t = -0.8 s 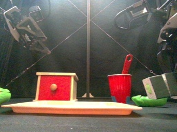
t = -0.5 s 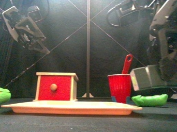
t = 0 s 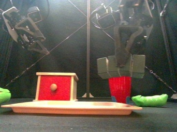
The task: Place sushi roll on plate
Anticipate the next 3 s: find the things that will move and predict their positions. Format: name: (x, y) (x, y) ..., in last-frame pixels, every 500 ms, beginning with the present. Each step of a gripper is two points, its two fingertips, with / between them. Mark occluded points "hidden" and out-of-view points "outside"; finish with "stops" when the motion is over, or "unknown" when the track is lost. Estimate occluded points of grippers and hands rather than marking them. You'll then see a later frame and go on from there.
toy sushi roll: (121, 67) (99, 68) (103, 74) (104, 80) (100, 96) (99, 99) (99, 99)
right gripper: (120, 66)/(122, 71) (90, 68)/(105, 72) (91, 73)/(109, 79) (92, 78)/(111, 86) (89, 82)/(112, 92) (87, 83)/(112, 93) (86, 83)/(112, 93)

